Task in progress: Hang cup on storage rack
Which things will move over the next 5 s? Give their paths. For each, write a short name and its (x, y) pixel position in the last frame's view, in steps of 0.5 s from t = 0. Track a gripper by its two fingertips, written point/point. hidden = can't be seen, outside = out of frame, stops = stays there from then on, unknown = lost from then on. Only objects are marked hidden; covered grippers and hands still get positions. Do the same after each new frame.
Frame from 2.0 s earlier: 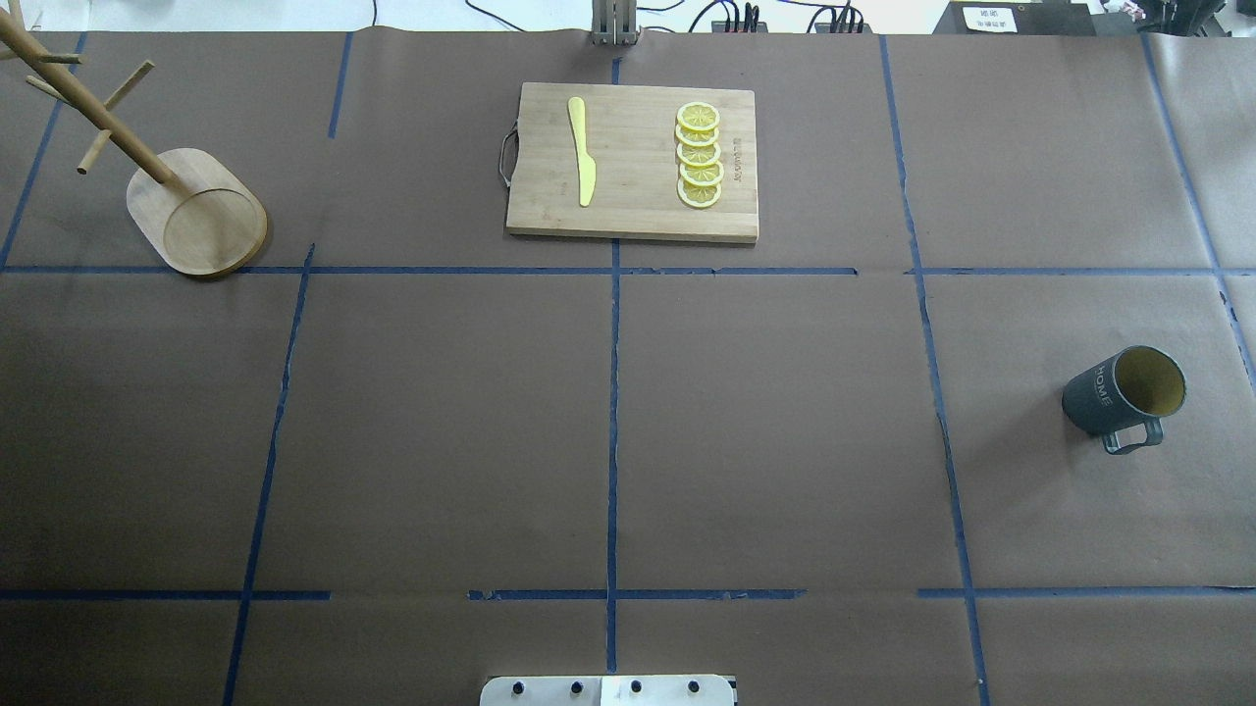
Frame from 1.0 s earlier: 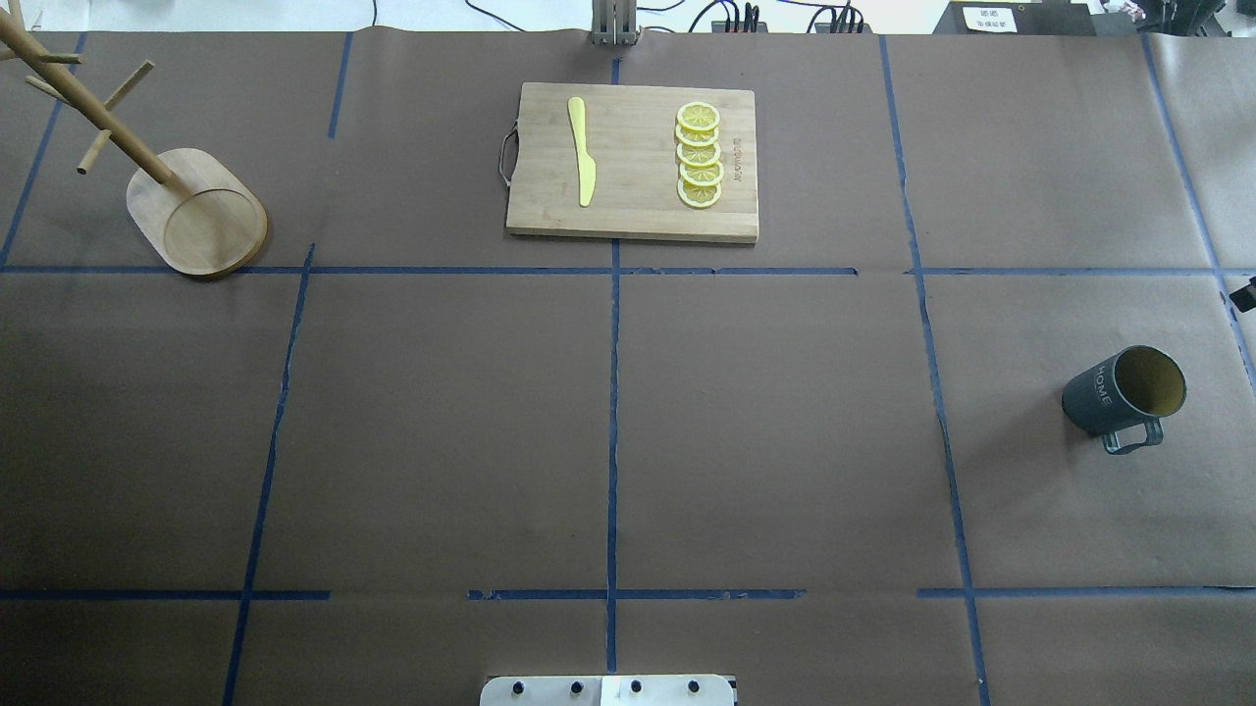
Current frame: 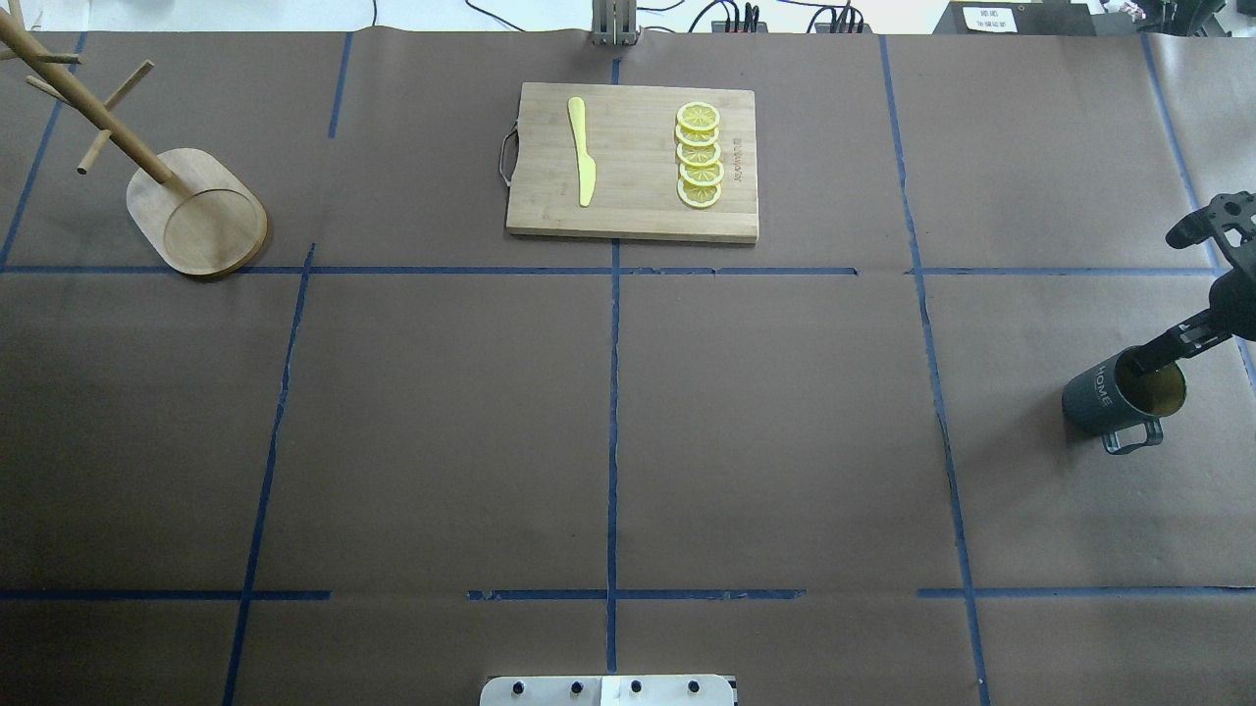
dark teal mug: (1124, 396) (1124, 396) (1078, 375) (1001, 340) (916, 311) (745, 342) (632, 366) (609, 390) stops
robot's right gripper: (1132, 367)/(1190, 340) (1130, 380)/(1158, 366) (1140, 379)/(1142, 378) (1095, 347)/(1099, 347) (942, 312)/(945, 312) (771, 344)/(775, 345) (664, 380)/(668, 382) (643, 401)/(646, 402) (622, 395)/(654, 409) (644, 308)/(722, 335) (826, 223)/(913, 233)

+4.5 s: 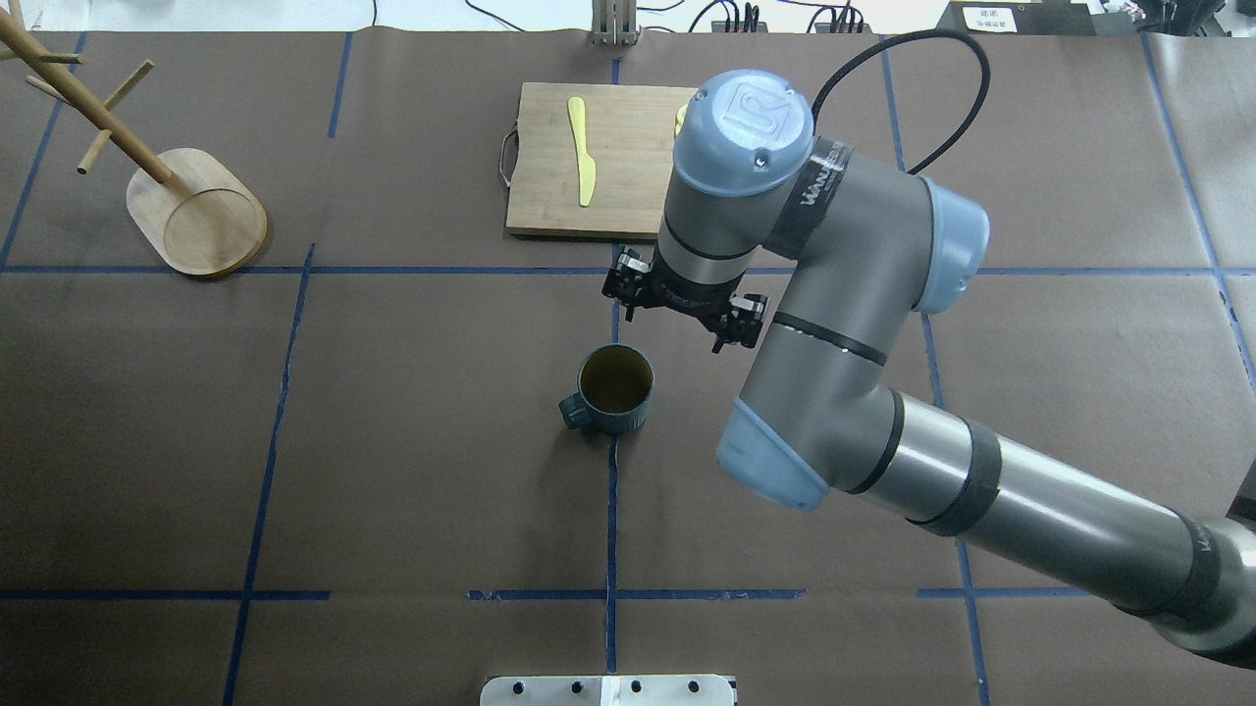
robot's left gripper: outside outside outside outside outside/(12, 264) (198, 262)/(232, 310) (413, 317)/(441, 375) (526, 350)/(550, 415) (550, 385)/(574, 450) (567, 396)/(595, 459) (582, 406)/(609, 465)
robot's right gripper: (636, 314)/(712, 342) (807, 229)/(893, 240) (1070, 195)/(1149, 184) outside outside stops

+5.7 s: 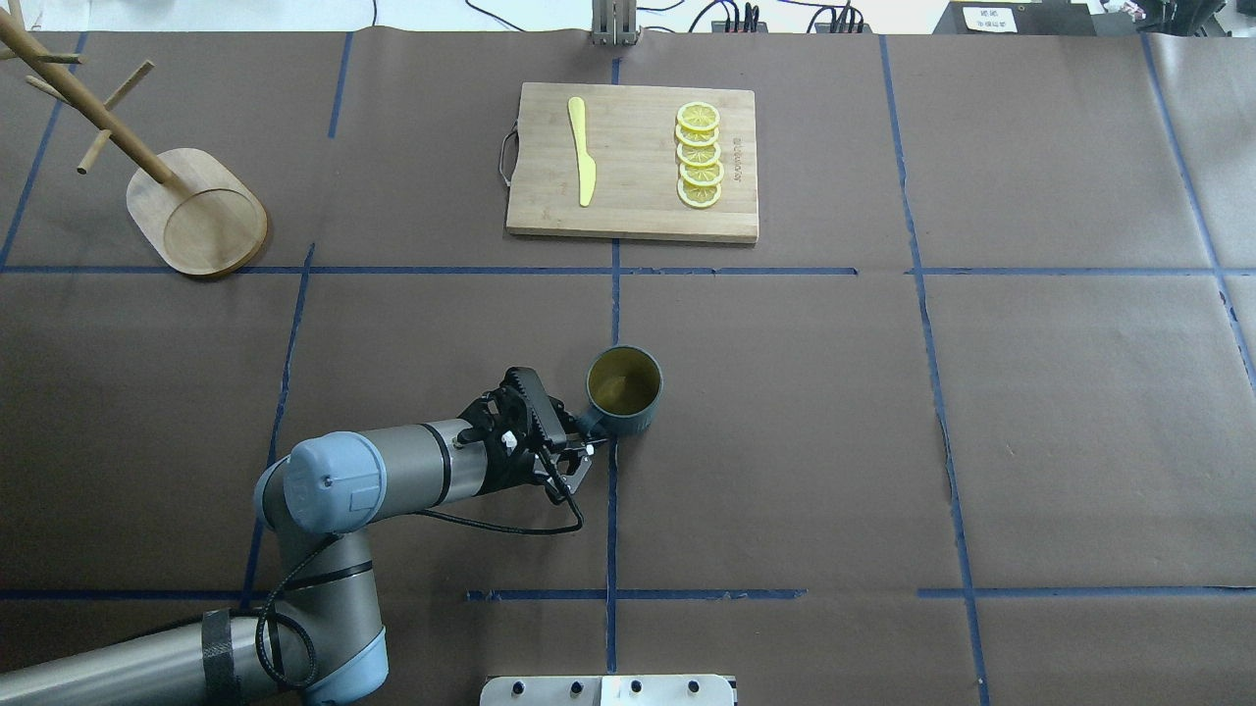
dark teal mug: (622, 390) (612, 354) (557, 278) (459, 192) (354, 120) (302, 87) (244, 55) (158, 50) (128, 62) (115, 68) (103, 71)
robot's left gripper: (597, 424)/(604, 438) (598, 398)/(606, 410) (550, 317)/(561, 320) (464, 228)/(472, 220) (369, 141)/(373, 125) (306, 75)/(303, 53) (216, 44)/(208, 21) (145, 48)/(135, 26) (122, 72)/(111, 51) (111, 67)/(100, 47) (104, 73)/(94, 54)

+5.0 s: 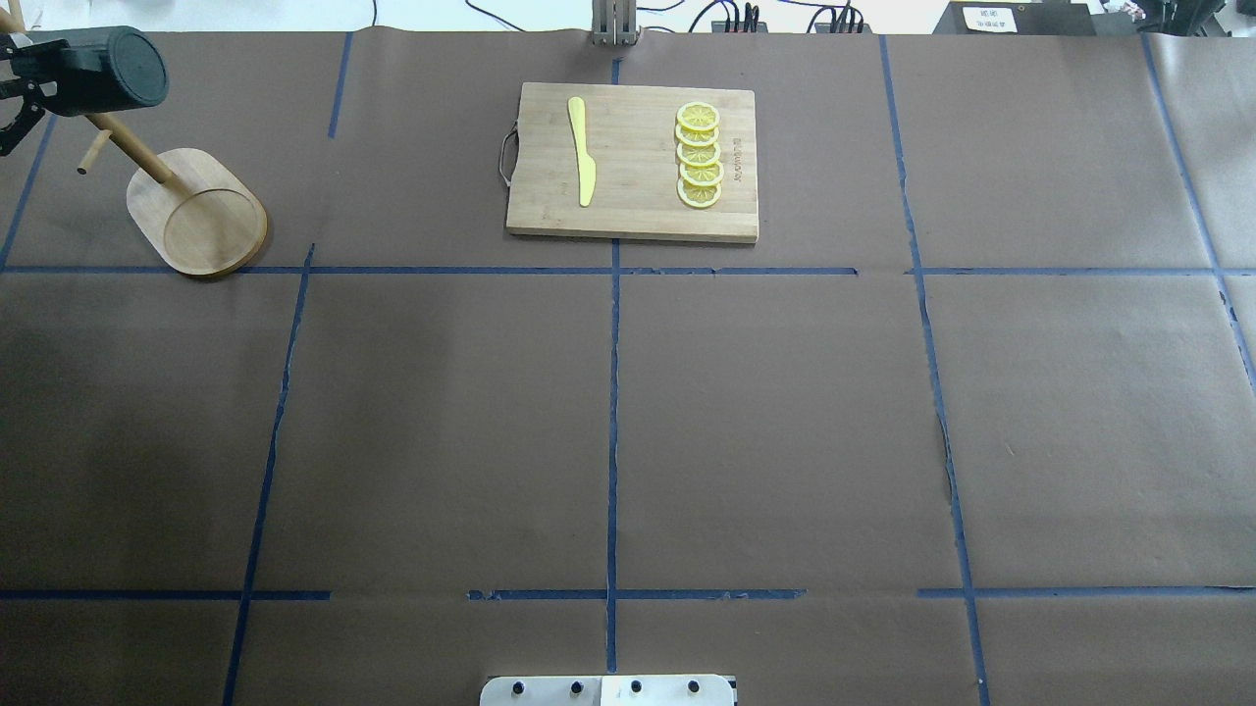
robot's left gripper: (103, 74)/(93, 54) (89, 81)/(79, 62) (89, 91)/(70, 54) (90, 115)/(42, 26) (67, 108)/(25, 16) (9, 128)/(13, 75) outside/(7, 158) outside/(3, 181) outside outside outside

